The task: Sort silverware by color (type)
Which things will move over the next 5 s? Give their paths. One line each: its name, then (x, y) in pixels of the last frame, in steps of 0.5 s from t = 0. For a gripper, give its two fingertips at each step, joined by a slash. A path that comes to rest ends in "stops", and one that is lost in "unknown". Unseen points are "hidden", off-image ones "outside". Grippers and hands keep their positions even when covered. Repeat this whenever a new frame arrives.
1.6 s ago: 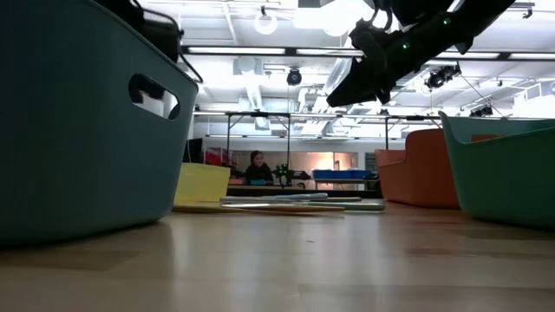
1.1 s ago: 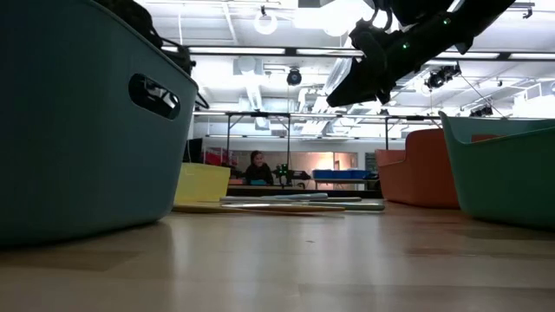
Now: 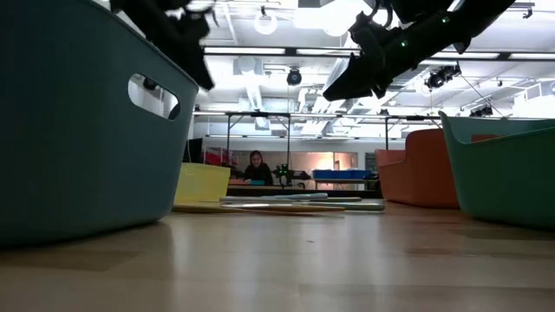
light blue knife: (286, 197) (286, 197) (286, 197) (286, 197) (286, 197) (284, 197) (283, 197) (283, 183) (287, 150) (290, 117) (290, 88)
robot's left gripper: (210, 78)/(214, 75) (225, 65)/(225, 58) (225, 50)/(225, 43) (217, 45)/(216, 37) (214, 45)/(213, 38) (214, 46)/(213, 39) (214, 46)/(213, 39) (213, 47)/(212, 40) (196, 34)/(194, 26) (188, 40)/(187, 34) (188, 54)/(188, 49)
robot's right gripper: (324, 96)/(326, 97) (322, 92)/(324, 94) (311, 81)/(312, 83) (310, 153)/(310, 151) (317, 184)/(316, 181) (315, 198)/(315, 195) (315, 196)/(315, 196) (322, 183)/(322, 183) (336, 153)/(335, 153) (313, 128)/(314, 128) (318, 107)/(319, 107)

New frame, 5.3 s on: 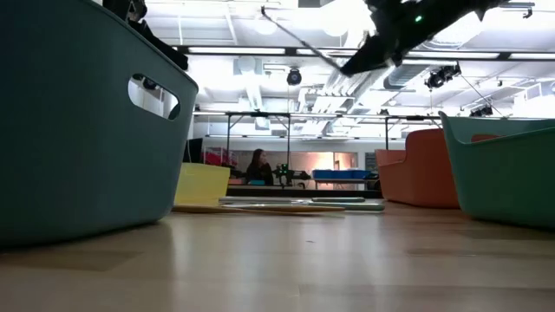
light blue knife: (304, 43) (321, 61) (335, 75) (339, 74) (356, 57) (361, 36) (342, 30) (453, 30) (519, 62) hidden hidden
robot's left gripper: (188, 55)/(188, 50) (190, 49)/(190, 43) (187, 59)/(187, 56) (187, 59)/(187, 56) (186, 63)/(185, 60) (186, 63)/(186, 58) (188, 59)/(187, 53) (187, 61)/(187, 56) (184, 68)/(184, 63) stops
robot's right gripper: (343, 71)/(344, 72) (377, 89)/(378, 90) (378, 91)/(379, 90) (378, 91)/(379, 90) (374, 63)/(375, 64) (380, 41)/(382, 43) (383, 41)/(384, 43) outside/(522, 1) outside outside outside

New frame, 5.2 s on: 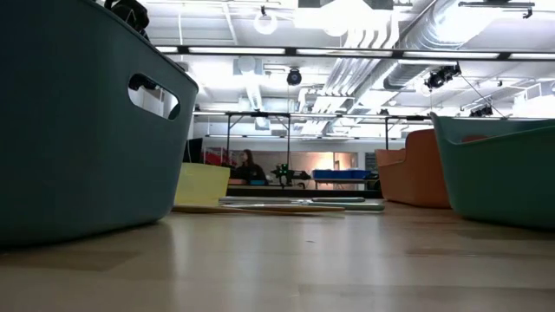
robot's left gripper: (185, 68)/(185, 62) (185, 68)/(185, 62) (185, 68)/(185, 62) (185, 68)/(185, 62) (192, 46)/(191, 37) (214, 65)/(213, 60) (217, 60)/(216, 54) (230, 90)/(231, 86) (252, 164)/(254, 164) (239, 181)/(241, 183) (232, 187)/(234, 189)
robot's right gripper: outside outside outside (480, 10)/(484, 21) (330, 75)/(335, 80) (309, 76)/(311, 80) stops

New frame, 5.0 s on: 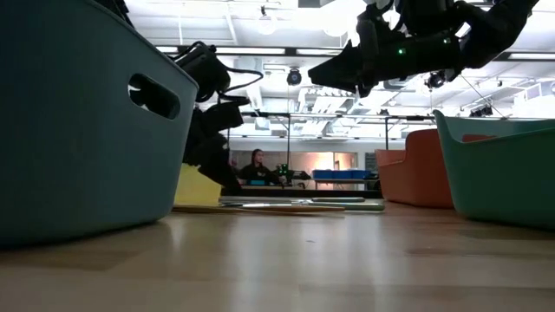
gray-handled knife: (270, 199) (259, 200) (251, 201) (251, 200) (245, 181) (224, 114) (240, 54) (260, 48) (269, 64) stops
robot's left gripper: (232, 187)/(234, 189) (247, 176)/(250, 176) (228, 188)/(230, 190) (226, 189)/(227, 190) (225, 174)/(226, 174) (221, 99)/(222, 99) (225, 54)/(226, 54) (248, 51)/(248, 50) (262, 62)/(263, 61) stops
robot's right gripper: (309, 74)/(311, 79) (309, 75)/(311, 79) (309, 78)/(311, 82) (309, 78)/(311, 82) (309, 74)/(311, 79) (310, 54)/(311, 59) (307, 43)/(308, 50) (298, 40)/(299, 52) (278, 43)/(281, 57) (278, 40)/(280, 51) (272, 42)/(273, 49)

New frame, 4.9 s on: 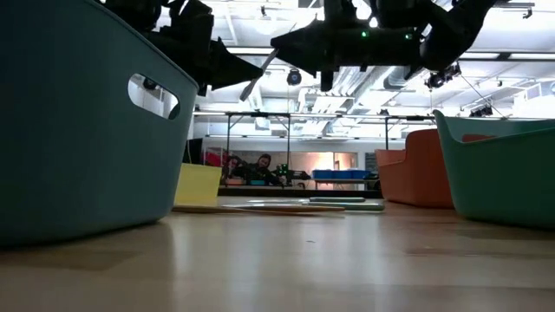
gray-handled knife: (269, 62) (268, 62) (271, 68) (291, 85) (324, 78) (466, 30) (528, 46) (523, 110) (516, 127) (516, 128) hidden
robot's left gripper: (262, 62)/(263, 61) (261, 64)/(262, 63) (254, 75)/(255, 73) (215, 48)/(216, 45) (206, 45)/(207, 41) (205, 50)/(206, 46) stops
robot's right gripper: (272, 43)/(274, 50) (272, 46)/(273, 48) (275, 53)/(276, 54) (301, 69)/(301, 70) (302, 63)/(302, 63) outside outside outside outside outside outside

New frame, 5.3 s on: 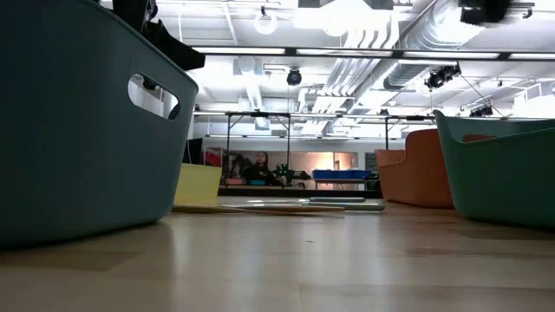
robot's right gripper: outside/(487, 29) (328, 23)/(331, 27) (327, 75)/(330, 79) (302, 62)/(305, 68) (302, 66)/(305, 71) (303, 91)/(306, 98) (306, 165)/(308, 164) (311, 208)/(314, 204) (319, 214)/(320, 213) (321, 215)/(321, 215) (321, 191)/(321, 191)

